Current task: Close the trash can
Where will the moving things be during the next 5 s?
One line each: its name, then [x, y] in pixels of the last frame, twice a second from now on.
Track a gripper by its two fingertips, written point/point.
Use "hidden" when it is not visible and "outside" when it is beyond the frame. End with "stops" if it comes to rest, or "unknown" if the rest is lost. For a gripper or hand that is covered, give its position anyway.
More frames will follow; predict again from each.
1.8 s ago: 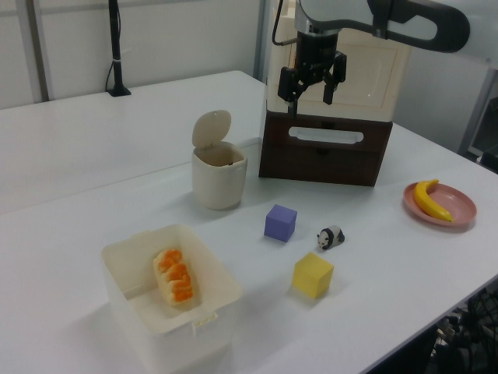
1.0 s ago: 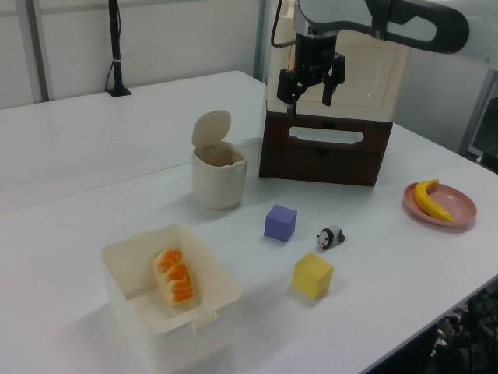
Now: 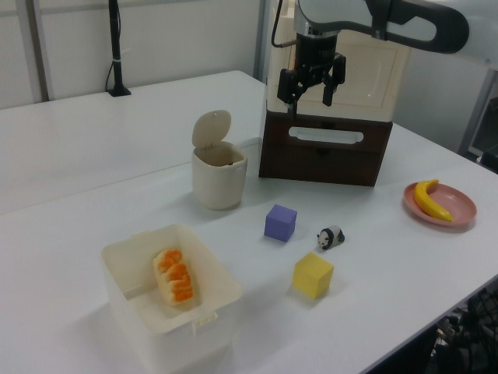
gripper: [325, 104]/[293, 116] [324, 105]/[292, 116] [324, 106]/[291, 117] [324, 106]/[291, 118] [324, 106]/[292, 118] [320, 113]/[299, 121] [315, 128]/[315, 128] [294, 116]/[294, 116] [258, 102]/[258, 102] [239, 97]/[238, 98] [230, 90]/[230, 90]

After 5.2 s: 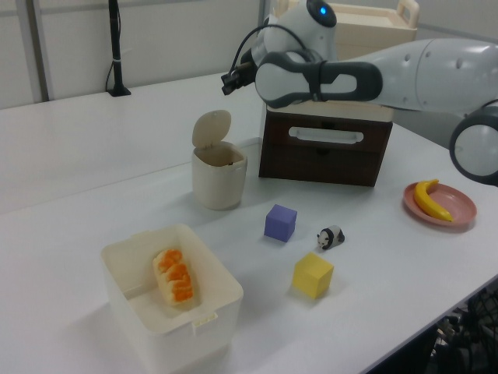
beige trash can lid: [212, 129] [212, 129] [212, 129] [213, 130] [213, 131] [213, 131] [213, 131] [214, 132] [215, 134] [215, 135] [217, 141]
gripper: [226, 91]/[226, 91] [217, 102]/[217, 102] [216, 103]/[215, 103] [215, 113]/[215, 113] [211, 115]/[211, 115] [207, 114]/[206, 114] [207, 114]/[206, 114] [209, 118]/[209, 118] [213, 121]/[213, 121] [219, 119]/[218, 119] [224, 128]/[224, 128]

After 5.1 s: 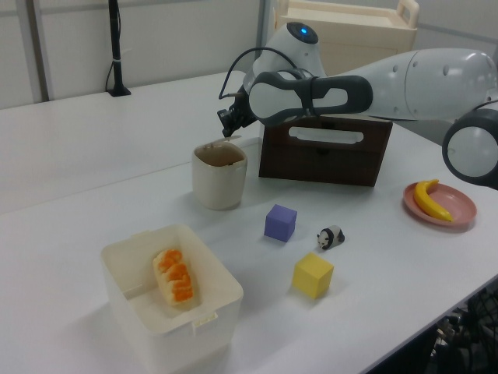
beige trash can lid: [218, 143] [219, 146] [219, 150] stops
gripper: [226, 133]/[225, 133] [227, 140]/[227, 140] [229, 147]/[229, 147] [230, 154]/[230, 154] [231, 156]/[230, 156] [231, 156]/[230, 156] [232, 147]/[232, 147] [261, 111]/[261, 111] [323, 107]/[323, 107] [335, 105]/[316, 109] [342, 98]/[311, 105]

